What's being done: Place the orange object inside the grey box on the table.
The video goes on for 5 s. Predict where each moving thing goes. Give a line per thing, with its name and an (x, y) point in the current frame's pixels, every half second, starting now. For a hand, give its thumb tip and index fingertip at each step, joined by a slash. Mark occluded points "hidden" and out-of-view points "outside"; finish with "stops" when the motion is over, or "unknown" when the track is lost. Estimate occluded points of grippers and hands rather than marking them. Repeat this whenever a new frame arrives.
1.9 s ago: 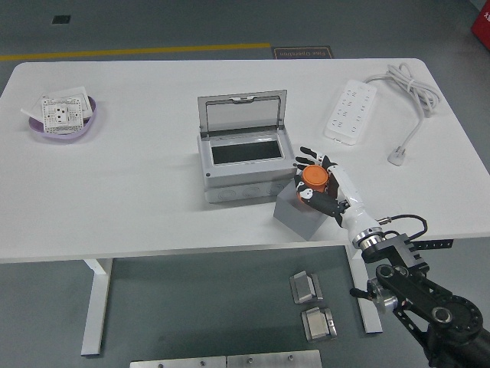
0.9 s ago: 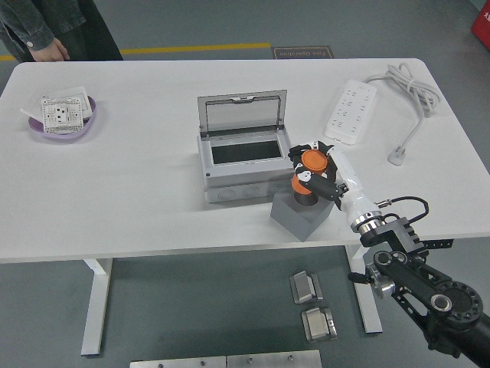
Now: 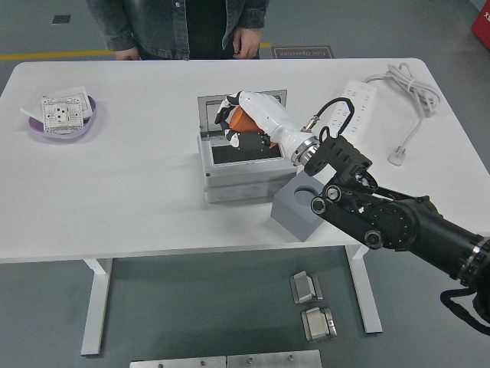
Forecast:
orange cylinder: (254, 129) (260, 125) (264, 134) (259, 138) (250, 147) (247, 152) stops
black and white robot hand: (228, 134)/(217, 122) (240, 131)/(230, 122) (243, 143)/(234, 131) (234, 143)/(224, 129) (229, 153)/(220, 128) (231, 163)/(227, 128) (225, 129)/(226, 91) (221, 109)/(223, 73) (222, 118)/(228, 86) (224, 126)/(230, 94) (227, 137)/(231, 102)
human hand on the left: (139, 61)/(133, 71) (177, 54)/(170, 56) (219, 67)/(217, 81) (227, 97)/(220, 112) (229, 110)/(222, 125) (228, 109)/(223, 126) stops
human hand on the right: (236, 52)/(236, 57) (284, 64)/(286, 68) (250, 71)/(250, 90) (253, 85)/(256, 107) (254, 89)/(259, 115) (255, 88)/(260, 118) stops

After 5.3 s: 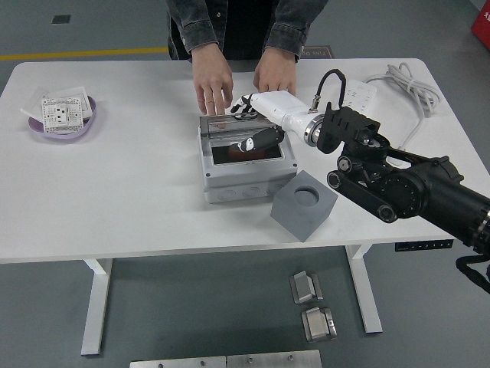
transparent hinged lid of grey box: (243, 124) (244, 135) (245, 146) stops
black and white robot hand: (229, 147)/(232, 110) (233, 160)/(234, 121) (244, 163)/(247, 125) (283, 152)/(293, 116) (335, 151)/(328, 124) (365, 114)/(330, 118) (383, 93)/(330, 105) (388, 88)/(328, 102) (390, 86)/(325, 102) (395, 85)/(331, 92) (402, 82)/(338, 88)
human hand on the left: (228, 106)/(223, 127) (228, 107)/(222, 127) (226, 107)/(220, 123) (205, 84)/(193, 96) (76, 24)/(72, 34) outside outside outside outside outside outside
human hand on the right: (256, 87)/(260, 120) (256, 87)/(260, 120) (256, 87)/(260, 120) (254, 89)/(260, 120) (142, 56)/(150, 66) outside outside outside outside outside outside

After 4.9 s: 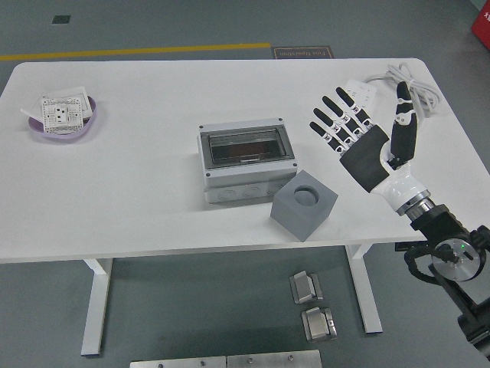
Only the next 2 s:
black and white robot hand: (402, 82)/(338, 88) (404, 80)/(340, 86) (398, 84)/(333, 91) (391, 88)/(328, 97) (391, 86)/(330, 94)

